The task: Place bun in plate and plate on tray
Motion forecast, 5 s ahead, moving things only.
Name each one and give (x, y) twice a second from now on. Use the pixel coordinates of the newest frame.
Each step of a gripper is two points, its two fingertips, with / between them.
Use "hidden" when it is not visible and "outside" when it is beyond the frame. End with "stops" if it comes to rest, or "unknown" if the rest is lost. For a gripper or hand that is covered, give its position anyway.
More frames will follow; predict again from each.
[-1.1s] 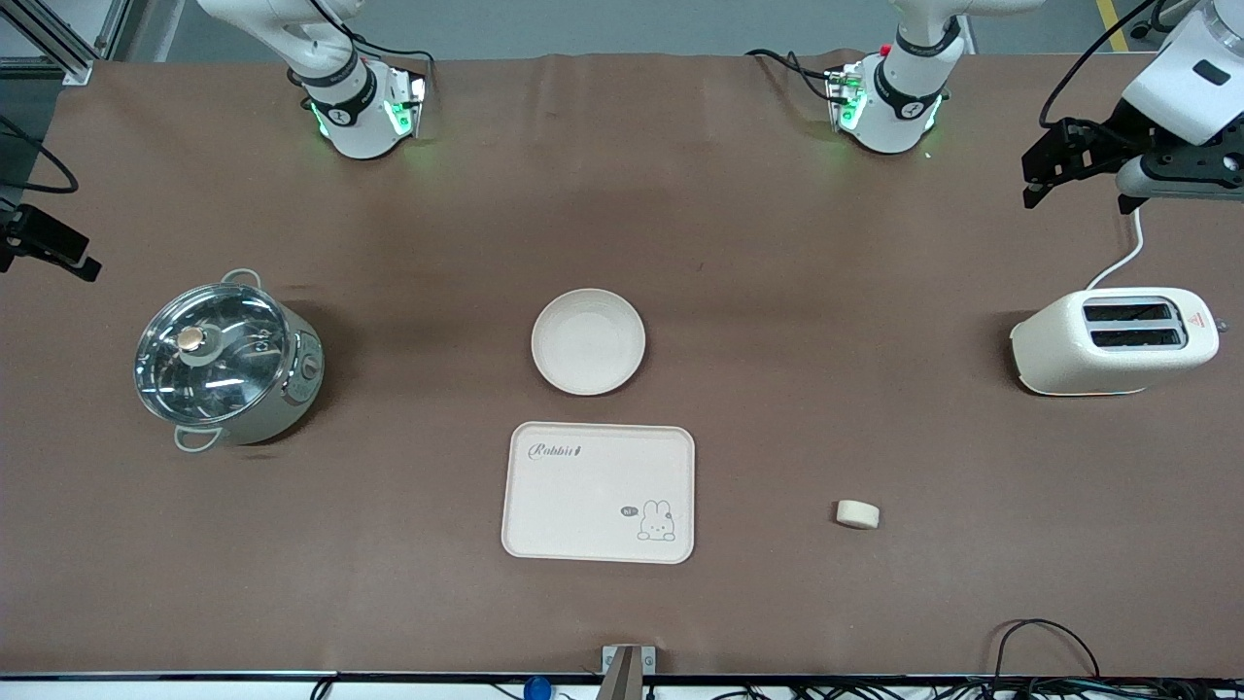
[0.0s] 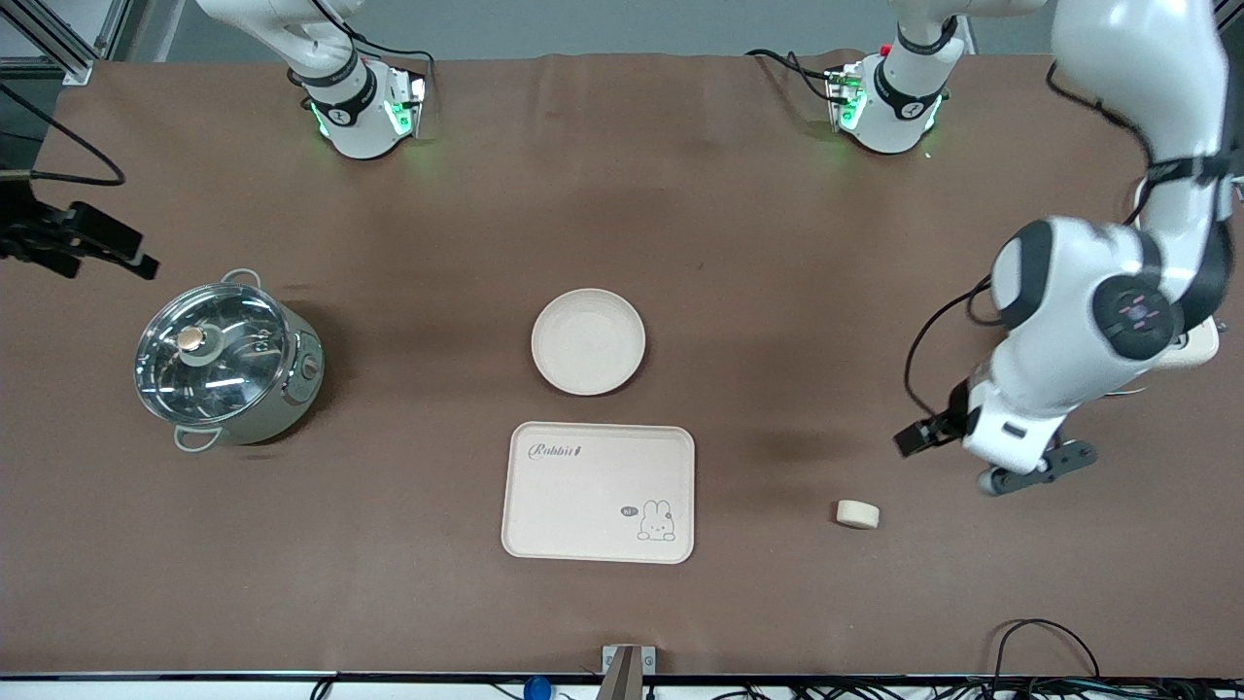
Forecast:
small cream bun: (857, 513) (857, 513) (857, 513) (790, 484) (655, 404) (583, 339) (581, 349) (582, 371) (588, 445) (582, 490) (586, 500)
round cream plate: (589, 340) (589, 340) (589, 340) (589, 340) (589, 340) (589, 340) (585, 345) (586, 359) (592, 431) (582, 474) (588, 485)
robot's left gripper: (906, 450)/(963, 431) (849, 521)/(883, 485) (843, 525)/(865, 500) (807, 507)/(814, 500) (603, 369)/(614, 361) (572, 337)/(597, 320) (572, 353)/(613, 324) (761, 374)/(823, 344) (988, 291)/(1073, 281) (1024, 200)/(1110, 199) (1022, 198)/(1107, 196)
robot's right gripper: (84, 272)/(155, 273) (301, 324)/(347, 322) (458, 346)/(499, 348) (508, 347)/(550, 345) (515, 350)/(540, 348) (519, 351)/(537, 349) (530, 350)/(532, 349) (531, 358)/(533, 357) (537, 435)/(539, 435) (523, 475)/(525, 475) (532, 486)/(534, 486)

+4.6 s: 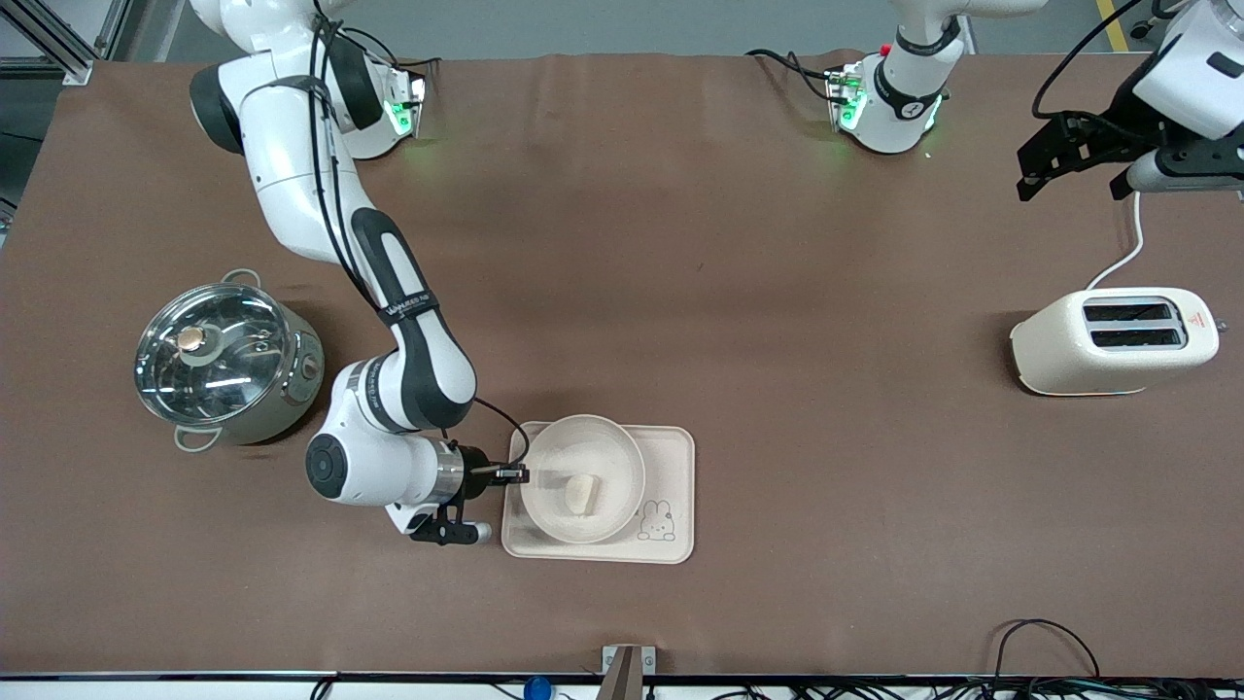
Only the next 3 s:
robot's left gripper: (1023, 196)/(1108, 195) (1022, 200)/(1106, 197) (1018, 218)/(1101, 216) (1019, 226)/(1102, 224) (1021, 223)/(1106, 221) (1039, 218)/(1124, 216) (1041, 214)/(1127, 213)
robot's right gripper: (523, 477)/(525, 477) (532, 486)/(534, 486) (528, 473)/(556, 477) (440, 449)/(488, 457) (295, 388)/(353, 388) (139, 279)/(209, 282) (50, 221)/(129, 231)

